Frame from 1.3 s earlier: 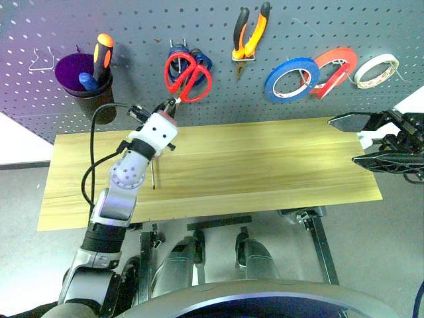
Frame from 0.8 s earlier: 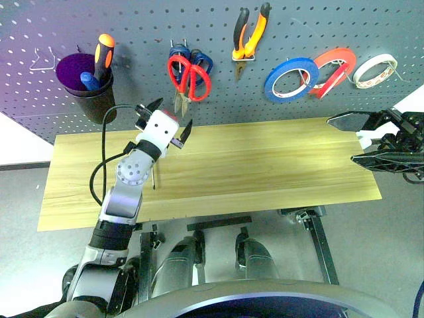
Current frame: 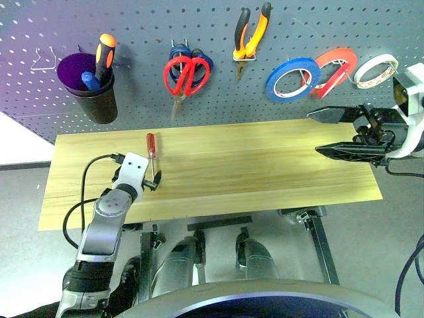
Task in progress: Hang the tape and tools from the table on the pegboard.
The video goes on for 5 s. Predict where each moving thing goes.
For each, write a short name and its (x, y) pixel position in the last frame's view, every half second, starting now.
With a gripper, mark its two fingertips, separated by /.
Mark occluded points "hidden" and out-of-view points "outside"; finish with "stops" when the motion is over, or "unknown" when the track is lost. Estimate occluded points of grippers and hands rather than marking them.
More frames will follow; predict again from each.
red-handled screwdriver: (152, 156) (152, 156) (152, 156) (152, 156) (152, 156) (153, 169) (158, 171) (159, 160) (156, 134) (154, 93) (144, 57)
left gripper: (125, 162)/(160, 170) (127, 151)/(162, 154) (132, 149)/(164, 149) (138, 148)/(164, 148) (144, 148)/(159, 147) (149, 160)/(157, 159) (154, 161)/(164, 162) (156, 150)/(167, 152) (152, 124)/(164, 127) (150, 84)/(165, 90) (140, 47)/(157, 53)
right gripper: (307, 115)/(315, 149) (304, 121)/(312, 154) (304, 123)/(311, 157) (304, 126)/(312, 159) (306, 126)/(314, 159) (307, 124)/(315, 157) (308, 123)/(316, 155) (311, 121)/(319, 152) (313, 119)/(321, 149) (313, 118)/(320, 148) (316, 114)/(326, 144)

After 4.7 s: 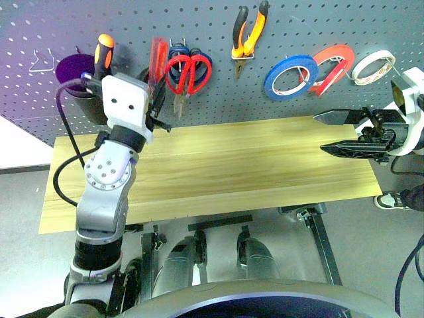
red-handled scissors: (186, 79) (189, 82) (192, 85) (194, 88) (194, 88) (192, 89) (189, 89) (191, 92) stops
red-handled screwdriver: (154, 77) (136, 48) (116, 27) (100, 11) (98, 21) (94, 39) (87, 54) (82, 85) (94, 91) (98, 93) (95, 93)
left gripper: (149, 68)/(165, 75) (134, 39)/(151, 44) (118, 17)/(136, 19) (105, 0)/(124, 0) (99, 0)/(118, 0) (89, 16)/(107, 19) (78, 43)/(96, 50) (56, 58)/(91, 66) (60, 56)/(105, 64) (48, 0)/(111, 1) (156, 33)/(192, 61)
right gripper: (313, 117)/(320, 147) (319, 110)/(331, 141) (326, 100)/(343, 133) (331, 93)/(352, 126) (330, 94)/(352, 126) (330, 95)/(352, 126) (331, 95)/(352, 126) stops

